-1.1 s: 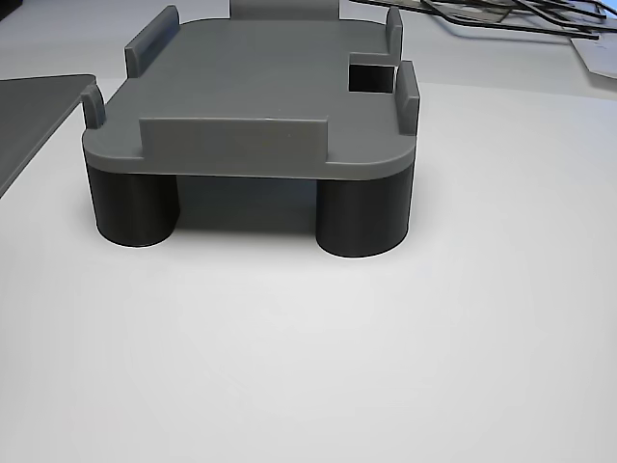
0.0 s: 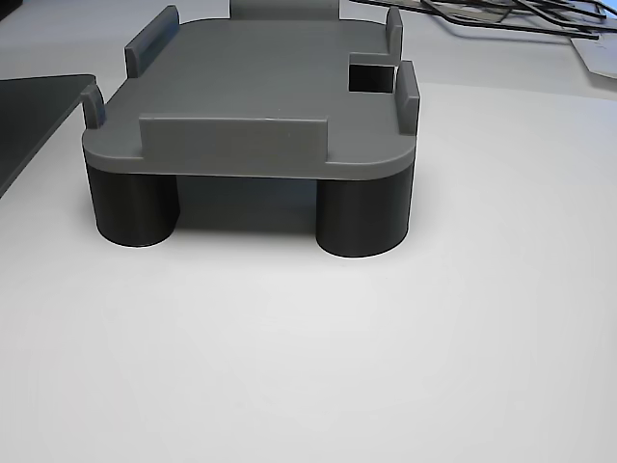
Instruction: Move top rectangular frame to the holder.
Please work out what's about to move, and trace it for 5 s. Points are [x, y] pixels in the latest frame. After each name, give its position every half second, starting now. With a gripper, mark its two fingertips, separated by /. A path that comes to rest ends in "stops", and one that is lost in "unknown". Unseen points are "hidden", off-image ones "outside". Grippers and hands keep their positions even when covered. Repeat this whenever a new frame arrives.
black rectangular frame with tan adhesive backing: hidden hidden hidden hidden hidden [4, 4] [7, 8] [10, 13] [60, 12] [142, 7] [211, 5]

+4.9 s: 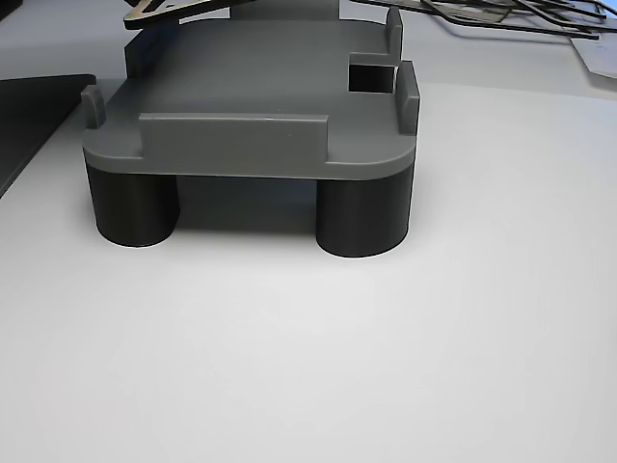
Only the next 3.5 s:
black rectangular frame with tan adhesive backing: [207, 3] [228, 12] [249, 20] [266, 30] [263, 47] [264, 64] [265, 73] [265, 73]
black robot gripper: outside outside outside [114, 73]/[138, 68] [113, 84]/[136, 79] [116, 35]/[151, 30] [119, 6]/[160, 0] outside

